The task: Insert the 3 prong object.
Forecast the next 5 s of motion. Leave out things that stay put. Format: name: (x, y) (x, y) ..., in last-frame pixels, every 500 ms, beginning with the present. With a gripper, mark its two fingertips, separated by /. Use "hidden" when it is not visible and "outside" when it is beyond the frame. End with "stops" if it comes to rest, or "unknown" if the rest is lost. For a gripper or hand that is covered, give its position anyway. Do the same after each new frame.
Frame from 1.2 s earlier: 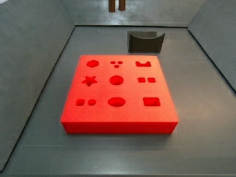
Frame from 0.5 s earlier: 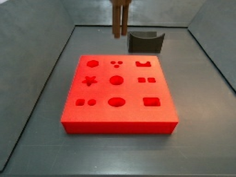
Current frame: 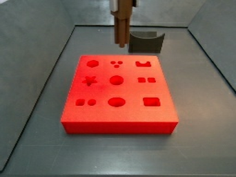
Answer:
brown three-prong peg: (122, 20) (128, 23) (129, 27) (128, 32) (121, 34) (118, 35) (119, 38) (121, 42) (121, 43) (119, 44) (118, 46)
robot gripper: (114, 11)/(135, 6) (121, 16)/(139, 11) (123, 23)/(140, 19) (122, 29)/(139, 26) (115, 31)/(131, 28) (111, 33)/(128, 29) (113, 36)/(129, 32) (115, 39)/(130, 35) (115, 41)/(130, 37) (113, 42)/(129, 38) (112, 44)/(128, 40)

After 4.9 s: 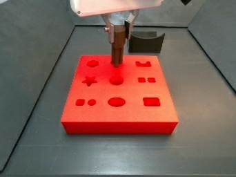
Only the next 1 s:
brown three-prong peg: (118, 45) (118, 52) (118, 59)
robot gripper: (112, 43)/(128, 39) (112, 51)/(127, 47) (112, 59)/(127, 55)

